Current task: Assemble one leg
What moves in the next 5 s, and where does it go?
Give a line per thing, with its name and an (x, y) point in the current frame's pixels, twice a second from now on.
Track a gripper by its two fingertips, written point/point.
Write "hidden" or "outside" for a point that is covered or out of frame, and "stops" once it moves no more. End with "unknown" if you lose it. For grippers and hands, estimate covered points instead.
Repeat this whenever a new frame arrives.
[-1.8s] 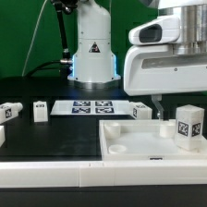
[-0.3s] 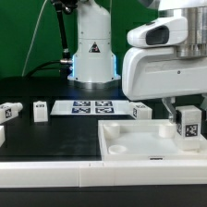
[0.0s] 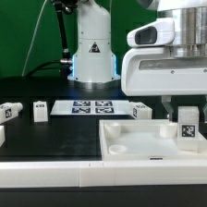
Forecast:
white table leg with tags: (188, 129) (189, 130) (190, 130) (190, 130) (190, 130) (190, 130) (190, 131) (190, 131) (190, 132) (191, 133) (192, 133)
gripper: (179, 121)/(198, 121) (181, 120)/(197, 123) (182, 120)/(197, 124) (169, 120)/outside (170, 121)/outside (171, 124)/(205, 118) (181, 122)/(197, 120) (180, 122)/(199, 123) (184, 121)/(197, 124) (180, 120)/(201, 125) (172, 121)/outside

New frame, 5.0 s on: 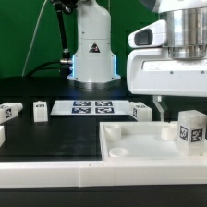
gripper: (172, 121)/outside (171, 125)/outside (173, 127)/(205, 124) (180, 126)/(199, 125) (180, 125)/(199, 126) (188, 124)/(201, 127) (190, 124)/(200, 127) (180, 121)/outside (174, 123)/outside (175, 126)/outside (183, 125)/(205, 123)

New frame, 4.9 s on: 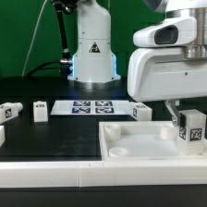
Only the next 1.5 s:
white table leg with tags: (191, 132) (187, 133) (182, 133) (171, 133)
white square tabletop: (155, 142) (152, 142) (148, 141) (138, 139)
gripper: (182, 125)/(205, 123) (184, 125)/(202, 123) (176, 125)/(196, 126) (161, 123)/(179, 127)

